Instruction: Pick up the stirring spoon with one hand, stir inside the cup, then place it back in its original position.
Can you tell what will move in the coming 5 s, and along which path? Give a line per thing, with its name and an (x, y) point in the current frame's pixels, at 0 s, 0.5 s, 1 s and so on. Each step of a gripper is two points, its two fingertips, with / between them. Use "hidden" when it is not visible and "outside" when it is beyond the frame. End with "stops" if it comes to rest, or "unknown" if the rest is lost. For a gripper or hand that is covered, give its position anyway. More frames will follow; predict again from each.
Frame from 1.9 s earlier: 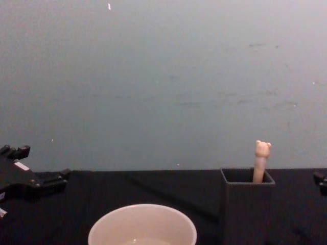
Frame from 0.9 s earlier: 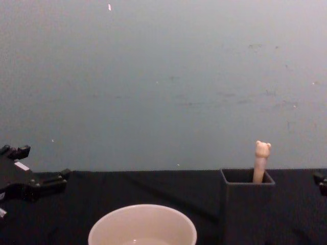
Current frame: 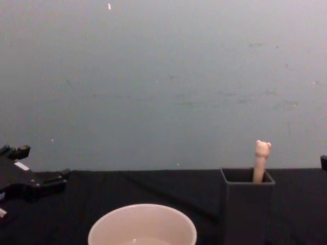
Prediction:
robot's right gripper: (326, 162)/outside (313, 173)/outside (286, 168)/(317, 154) (260, 167)/(291, 154) (250, 165)/(280, 153) (246, 162)/(276, 152) (246, 162)/(276, 151) (246, 162)/(276, 151) (251, 159)/(270, 153) (259, 157)/(266, 155) (259, 157)/(266, 155)

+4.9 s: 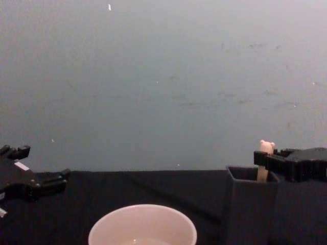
spoon with bear-shaped handle: (260, 194) (259, 190) (259, 169) (257, 134) (250, 95) (223, 91) (201, 120) (180, 149) (168, 179) (155, 203) (132, 216)
robot's right gripper: (259, 157)/(266, 155) (259, 153)/(265, 151) (260, 130)/(266, 129) (264, 93)/(270, 93) (259, 54)/(266, 55) (234, 47)/(241, 48) (198, 60)/(205, 61) (176, 93)/(183, 92) (167, 134)/(174, 131) (152, 161)/(159, 156) (124, 177)/(131, 171)

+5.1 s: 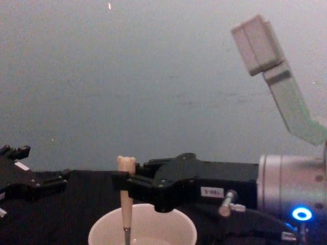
spoon with bear-shaped handle: (127, 218) (120, 208) (149, 194) (169, 202) (154, 225) (136, 217) (137, 205) (154, 198) (154, 209) (155, 219) (136, 211)
robot's right gripper: (118, 178)/(126, 172) (109, 171)/(117, 166) (141, 157)/(148, 152) (162, 164)/(168, 159) (148, 187)/(155, 180) (118, 185)/(125, 178) (126, 167)/(134, 162) (155, 156)/(162, 151) (169, 167)/(176, 162) (149, 180)/(156, 174) (124, 173)/(131, 167)

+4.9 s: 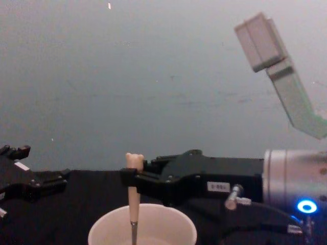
spoon with bear-shaped handle: (134, 213) (146, 200) (170, 202) (165, 219) (143, 211) (145, 200) (160, 202) (162, 216) (141, 216) (141, 199) (154, 186)
robot's right gripper: (126, 175)/(134, 169) (137, 163)/(144, 158) (169, 168)/(176, 162) (162, 183)/(169, 176) (136, 177)/(144, 171) (138, 161)/(146, 156) (157, 163)/(164, 158) (159, 177)/(165, 172) (130, 184)/(138, 177) (138, 157)/(146, 153) (150, 145)/(158, 142)

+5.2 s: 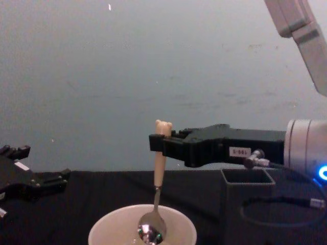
spoon with bear-shaped handle: (158, 183) (171, 159) (192, 125) (225, 106) (244, 112) (249, 127) (254, 142) (254, 162) (254, 182) (254, 194) (254, 196)
robot's right gripper: (155, 142)/(163, 138) (170, 116)/(178, 113) (193, 80)/(200, 79) (235, 60)/(241, 61) (266, 62)/(273, 63) (270, 76)/(276, 77) (261, 101)/(267, 101) (255, 131)/(261, 130) (253, 149)/(260, 148) (254, 160)/(260, 158) (254, 162)/(261, 161)

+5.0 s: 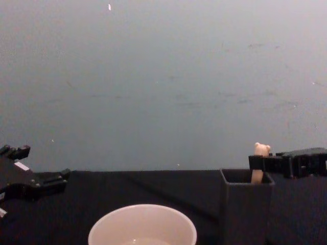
robot's right gripper: (254, 162)/(261, 161) (254, 162)/(261, 160) (253, 162)/(261, 160) (244, 164)/(267, 158) (242, 165)/(271, 157) (270, 94)/(309, 86) (290, 150)/outside (296, 179)/outside stops

